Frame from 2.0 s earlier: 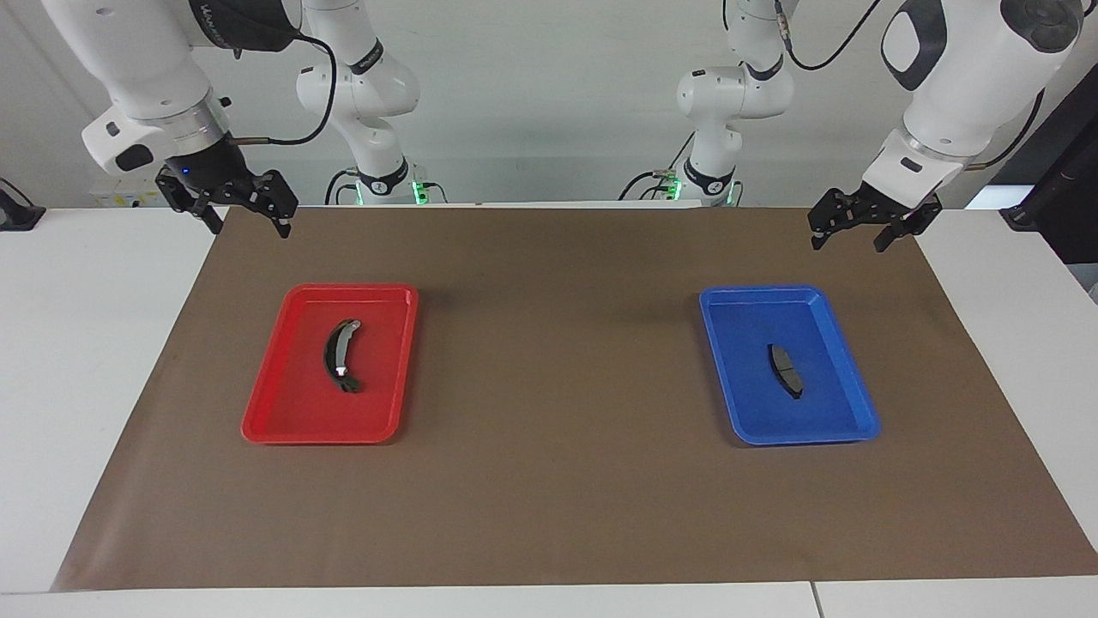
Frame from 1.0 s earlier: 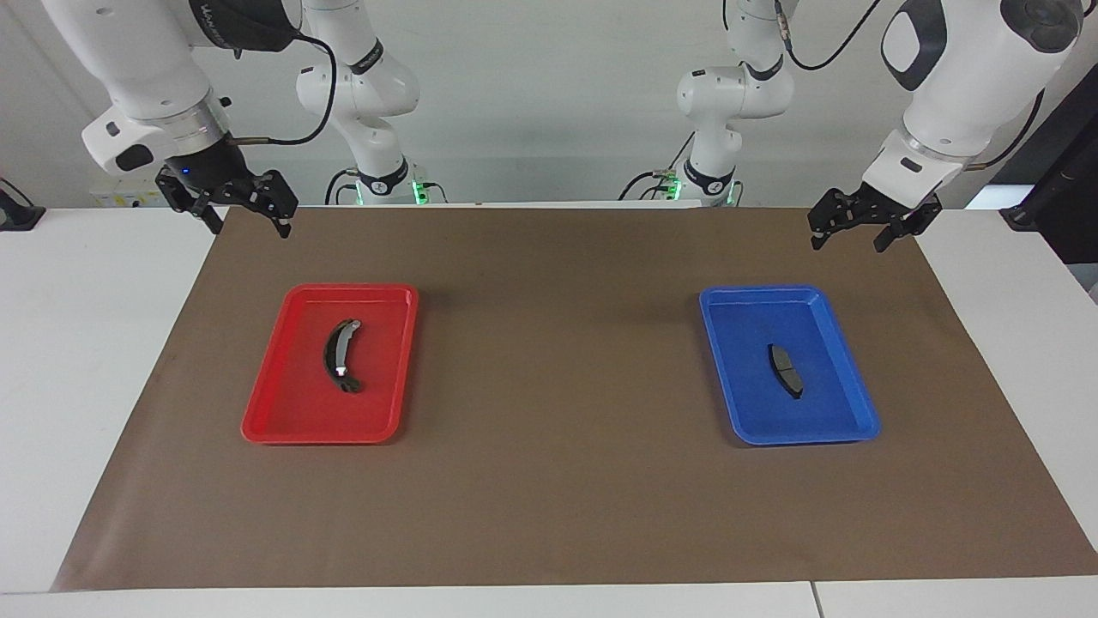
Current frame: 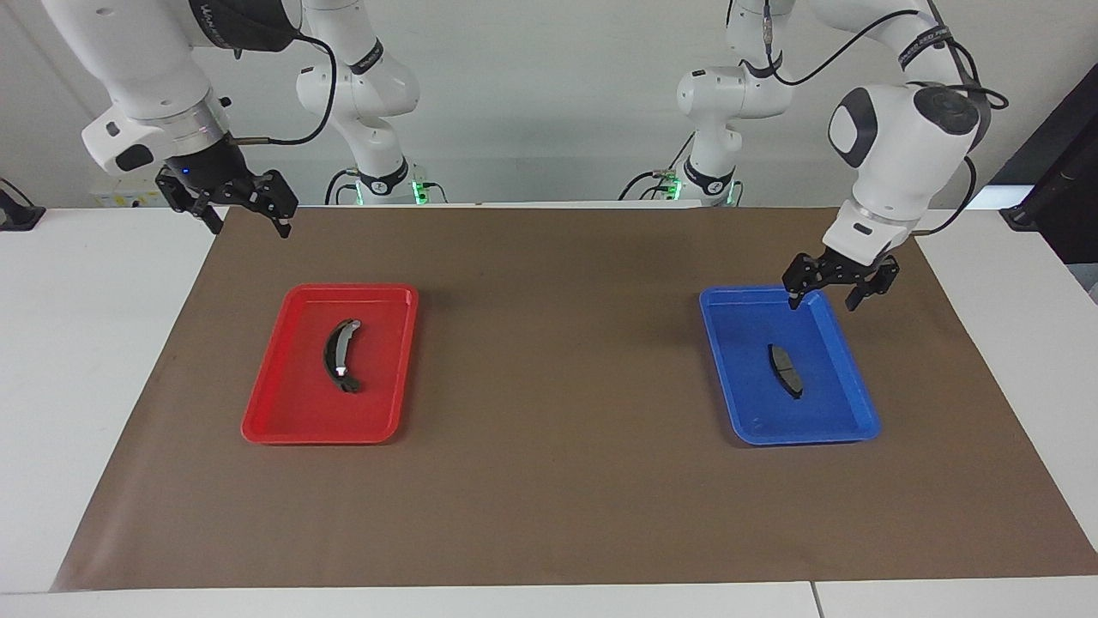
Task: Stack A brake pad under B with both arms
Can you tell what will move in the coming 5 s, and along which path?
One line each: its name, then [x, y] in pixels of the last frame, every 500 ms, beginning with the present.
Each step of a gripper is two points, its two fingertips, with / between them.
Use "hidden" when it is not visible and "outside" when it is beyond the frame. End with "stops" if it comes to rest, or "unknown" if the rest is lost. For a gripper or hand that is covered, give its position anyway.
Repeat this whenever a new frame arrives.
flat dark brake pad: [786, 369] [786, 369] [786, 369] [786, 369] [786, 367] [771, 363] [660, 350] [602, 356] [584, 357] stops
robot's left gripper: [799, 303]/[853, 303] [778, 350]/[825, 349] [766, 364]/[810, 361] [767, 365]/[809, 360] [772, 357]/[790, 356] [762, 344]/[782, 344] [650, 335]/[669, 335] [588, 338]/[606, 340] [574, 345]/[592, 347] [574, 329]/[620, 332] [665, 318]/[714, 317]
robot's right gripper: [220, 229]/[283, 232] [220, 229]/[283, 232] [220, 229]/[283, 233] [219, 229]/[283, 233] [219, 229]/[283, 233] [220, 230]/[284, 234] [252, 283]/[309, 285] [294, 340]/[344, 338] [307, 357]/[355, 354] [312, 360]/[357, 355] [318, 361]/[352, 357]

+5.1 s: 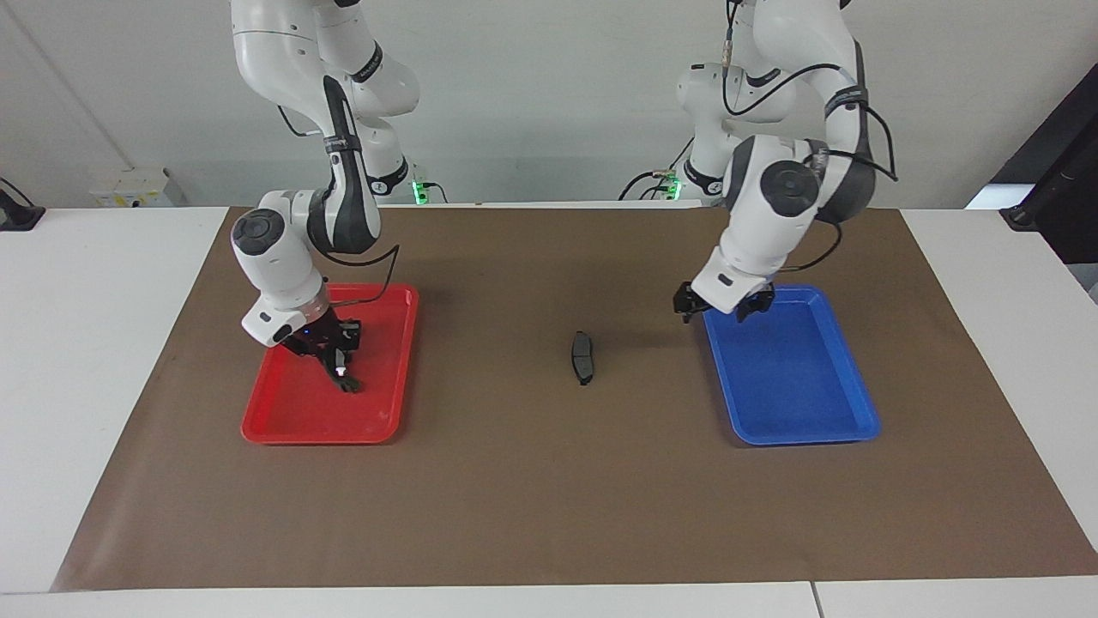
curved black and grey brake shoe: [341, 354] [343, 352] [405, 342] [500, 344] [559, 352] [576, 353] stops
robot's left gripper: [693, 319]/[742, 318] [786, 308]/[837, 308] [814, 253]/[870, 254] [823, 235]/[879, 236] [825, 239]/[882, 240] [834, 251]/[893, 252] stops
robot's right gripper: [322, 362]/[349, 358] [326, 359]/[348, 356] [379, 346]/[402, 344] [493, 337]/[516, 338] [545, 359]/[567, 359] [554, 356]/[575, 354] [554, 355]/[575, 353] [557, 356]/[578, 353] [559, 356]/[579, 354] [546, 354]/[591, 349] [461, 337]/[516, 339]

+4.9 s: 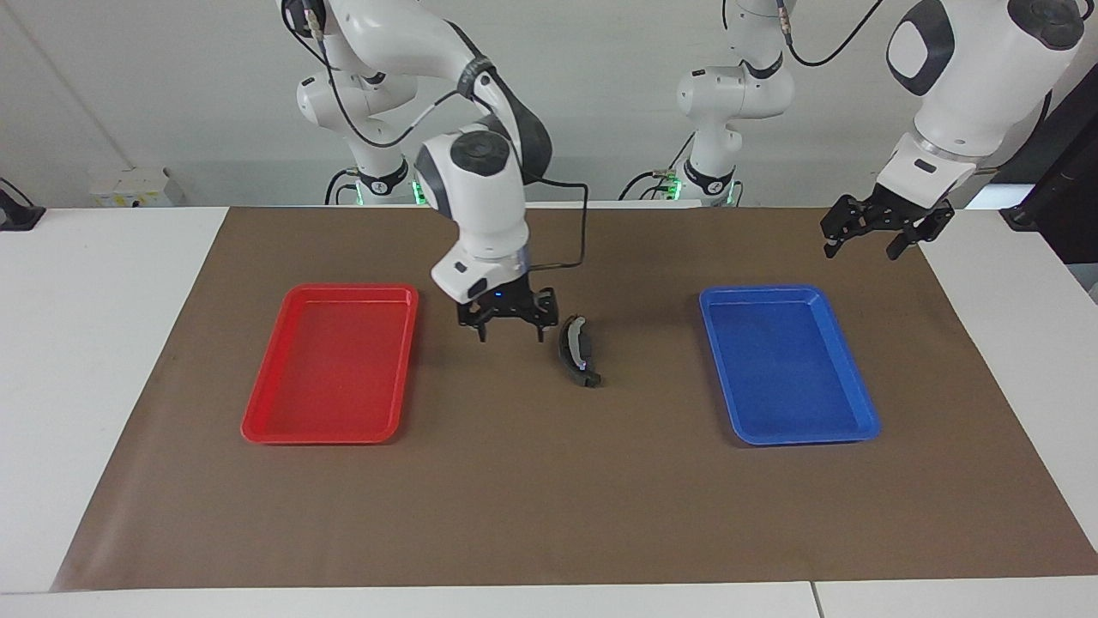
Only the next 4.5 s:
robot's right gripper: [484, 338]/[537, 339] [292, 319]/[354, 328] [227, 237]/[289, 249] [224, 216]/[283, 227] [223, 213]/[283, 223] [216, 219]/[279, 225] stops

